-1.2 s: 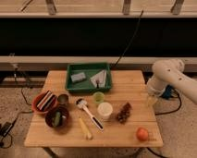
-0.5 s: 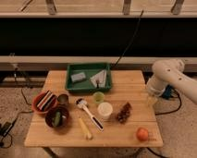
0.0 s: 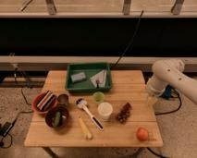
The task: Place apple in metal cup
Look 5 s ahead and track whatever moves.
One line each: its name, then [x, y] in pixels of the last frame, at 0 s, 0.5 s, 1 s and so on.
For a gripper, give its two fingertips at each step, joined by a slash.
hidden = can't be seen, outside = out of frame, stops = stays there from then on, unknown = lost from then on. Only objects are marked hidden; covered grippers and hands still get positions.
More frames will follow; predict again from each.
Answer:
red apple: [143, 134] [143, 134] [143, 134] [143, 134] [143, 134] [143, 134] [142, 134] [142, 134] [141, 132] [141, 130] [138, 122]
robot's right gripper: [146, 109]/[143, 94] [146, 109]/[143, 94] [146, 109]/[143, 94] [150, 119]/[146, 102] [152, 132]/[146, 114] [147, 139]/[140, 120] [146, 142]/[138, 124] [145, 143]/[138, 125] [144, 140]/[139, 128] [143, 133]/[143, 132] [141, 123]/[141, 122]

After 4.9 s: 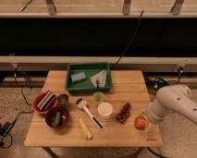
red apple: [140, 123] [128, 115] [115, 106] [112, 105] [106, 101] [92, 99] [76, 97] [71, 94] [65, 93] [64, 94] [62, 95]
robot's right gripper: [142, 125]/[142, 124] [131, 113]/[130, 112] [114, 106]/[114, 105] [114, 106]/[114, 105] [110, 103]/[110, 102] [91, 102]/[90, 101] [79, 98]/[78, 97] [74, 95]/[73, 94] [68, 94]/[67, 93] [65, 97]/[62, 94] [68, 101]/[57, 90]

